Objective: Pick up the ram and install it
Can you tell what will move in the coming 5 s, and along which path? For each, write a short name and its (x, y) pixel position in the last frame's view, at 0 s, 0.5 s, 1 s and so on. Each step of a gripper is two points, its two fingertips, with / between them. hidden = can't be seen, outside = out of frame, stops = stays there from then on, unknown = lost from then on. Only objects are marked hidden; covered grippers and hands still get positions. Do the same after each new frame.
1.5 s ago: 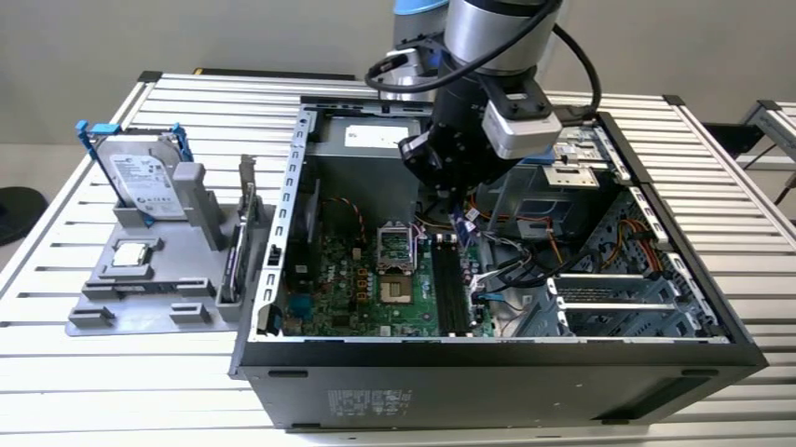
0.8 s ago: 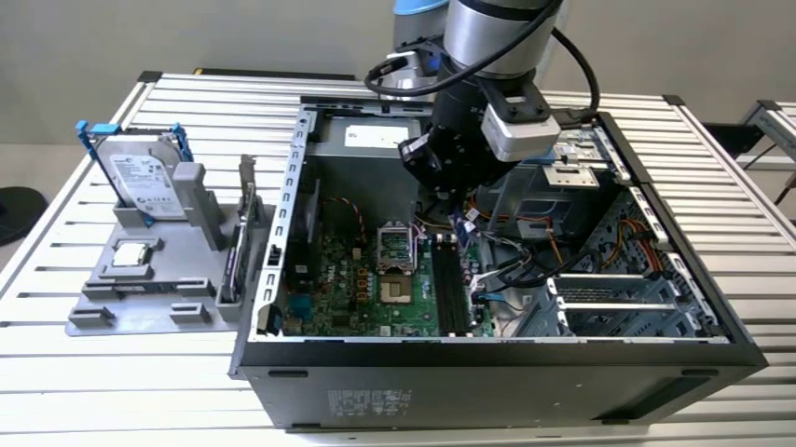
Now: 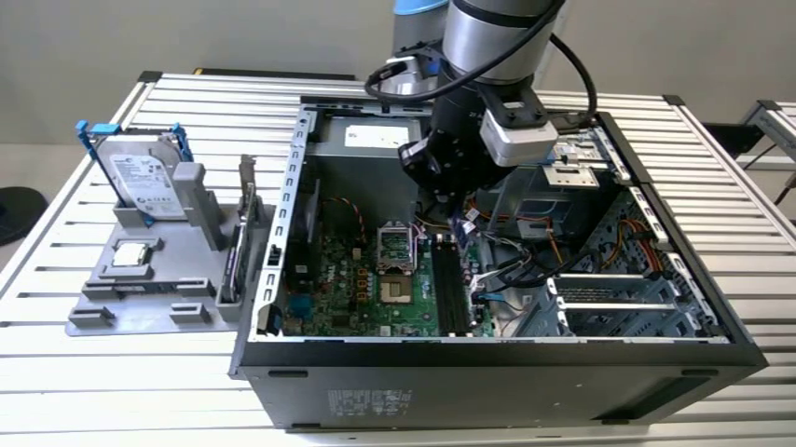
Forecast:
RAM stick: (458, 231) (456, 235) (454, 240) (453, 242) (453, 245) (454, 247) (455, 250) (458, 254) (460, 257) stops
gripper: (450, 211)/(450, 211) (449, 215)/(449, 215) (448, 219)/(448, 219) (448, 221)/(448, 221) (448, 224)/(448, 224) (450, 231)/(450, 231) (453, 241)/(453, 241) (454, 242)/(454, 242) (459, 245)/(459, 245) (458, 249)/(458, 249) (457, 252)/(457, 252)

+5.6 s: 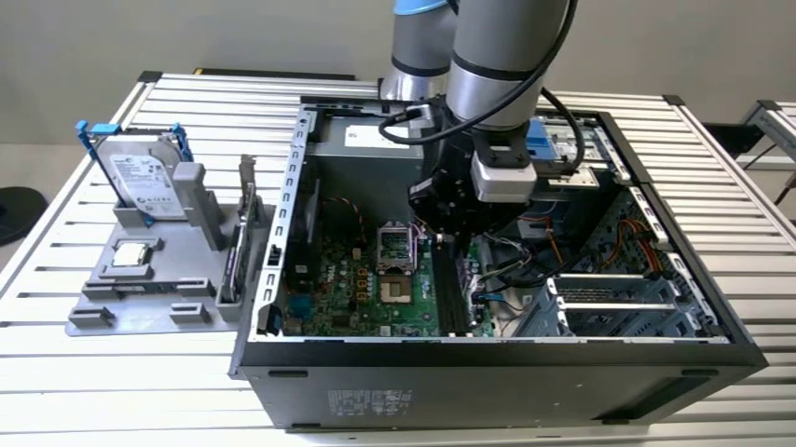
RAM stick: (460, 263) (463, 266) (465, 268) (466, 270) (467, 272) (467, 275) (468, 277) stops
gripper: (458, 252)/(458, 252) (459, 254)/(459, 254) (463, 256)/(463, 256) (465, 259)/(465, 259) (465, 263)/(465, 263) (465, 265)/(465, 265) (466, 266)/(466, 266) (466, 268)/(466, 268) (466, 271)/(466, 271) stops

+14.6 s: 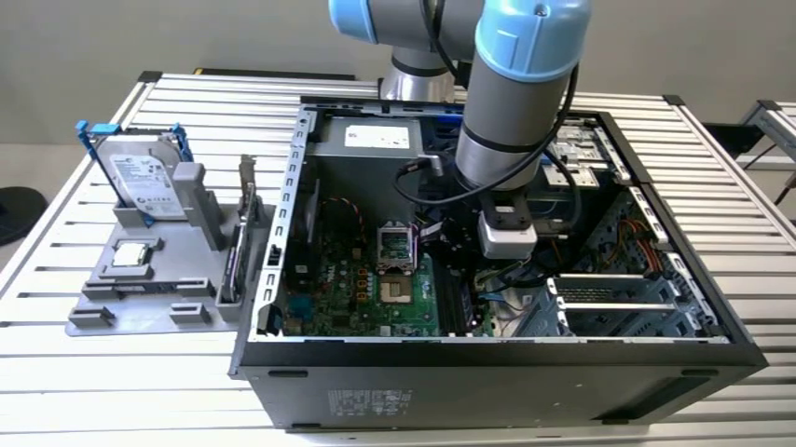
gripper: (463, 283)/(463, 283) (431, 277)/(498, 277) (431, 277)/(498, 277) (433, 270)/(501, 270) (446, 270)/(489, 270) (467, 275)/(467, 275) stops

